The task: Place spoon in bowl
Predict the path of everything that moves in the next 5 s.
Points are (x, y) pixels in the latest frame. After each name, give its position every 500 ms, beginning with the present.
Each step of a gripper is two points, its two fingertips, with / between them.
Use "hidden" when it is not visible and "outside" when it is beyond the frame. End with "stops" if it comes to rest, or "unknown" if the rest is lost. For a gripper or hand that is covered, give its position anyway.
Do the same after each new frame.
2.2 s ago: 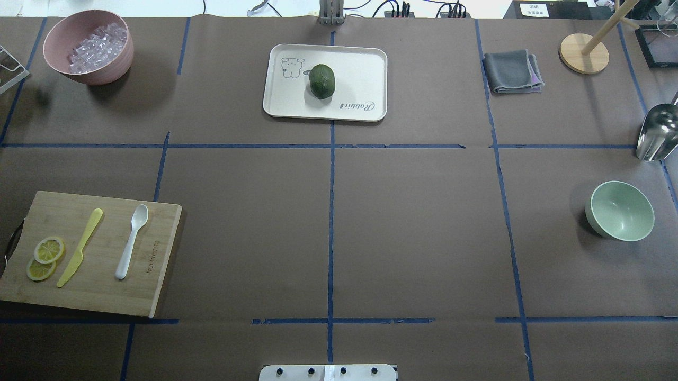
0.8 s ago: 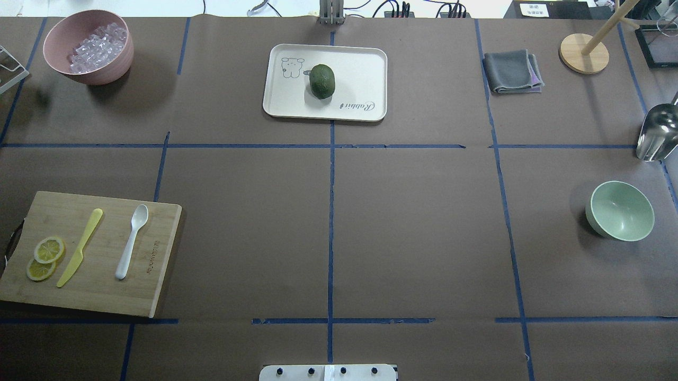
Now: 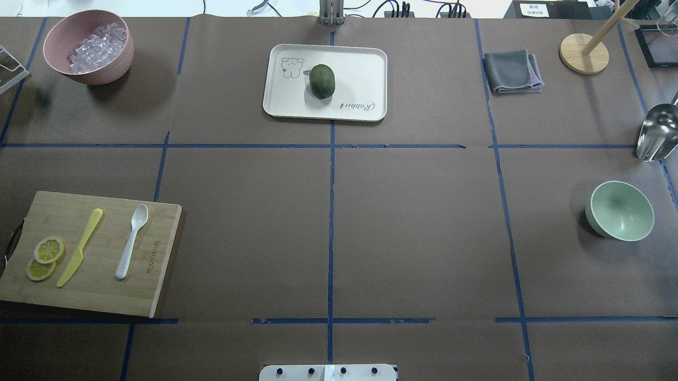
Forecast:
light green bowl: (620, 211) (620, 211) (620, 211) (614, 207) (566, 198) (452, 190) (360, 197) (329, 200) stops
robot's left gripper: outside outside outside outside outside outside outside outside outside outside/(24, 191) (102, 209)/(139, 216)
robot's right gripper: outside (648, 201)/outside (628, 214)/(659, 210) (633, 214)/(639, 213) (596, 195)/(598, 195) (472, 198)/(474, 199) (372, 207)/(374, 208) (355, 209)/(357, 209) (350, 211)/(363, 214) (385, 181)/(425, 193) (503, 158)/(544, 168)

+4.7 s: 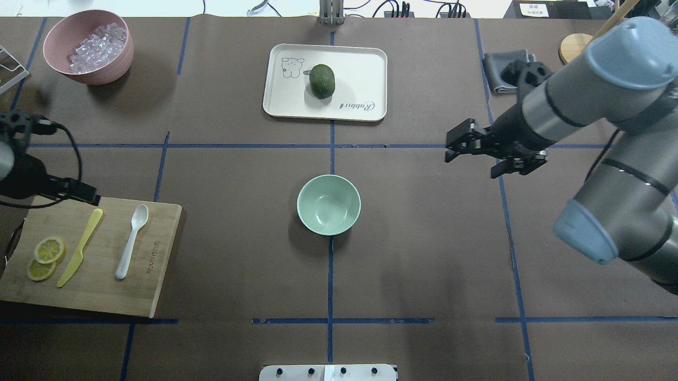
white plastic spoon: (131, 240) (131, 240) (131, 240) (131, 240) (131, 240) (142, 236) (200, 227) (279, 222) (313, 219) (317, 218) (322, 216)
robot's left gripper: (56, 195)/(94, 201) (117, 222)/(151, 229) (117, 236)/(150, 243) (120, 239)/(148, 245) (126, 240)/(143, 244) (136, 240)/(142, 241) (193, 224)/(200, 225) (290, 223)/(297, 225) (315, 220)/(322, 222) (321, 218)/(328, 220) (317, 215)/(335, 220)
robot's right gripper: (443, 161)/(484, 176) (530, 163)/(571, 169) (536, 164)/(577, 170) (536, 164)/(577, 170) (537, 165)/(577, 170) (537, 165)/(577, 171) (540, 165)/(581, 171) (545, 165)/(586, 171) stops

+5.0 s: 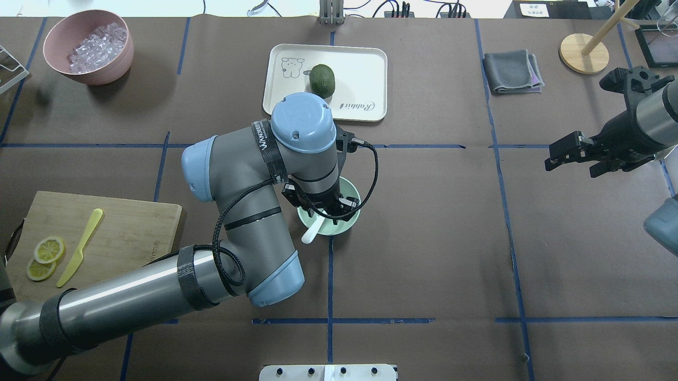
robot's left gripper: (317, 215)/(335, 220) (295, 184)/(324, 191) (165, 161)/(196, 170) outside outside outside outside outside outside outside outside
robot's right gripper: (546, 167)/(587, 173) (566, 170)/(606, 172) (646, 164)/outside outside outside outside outside outside outside outside outside

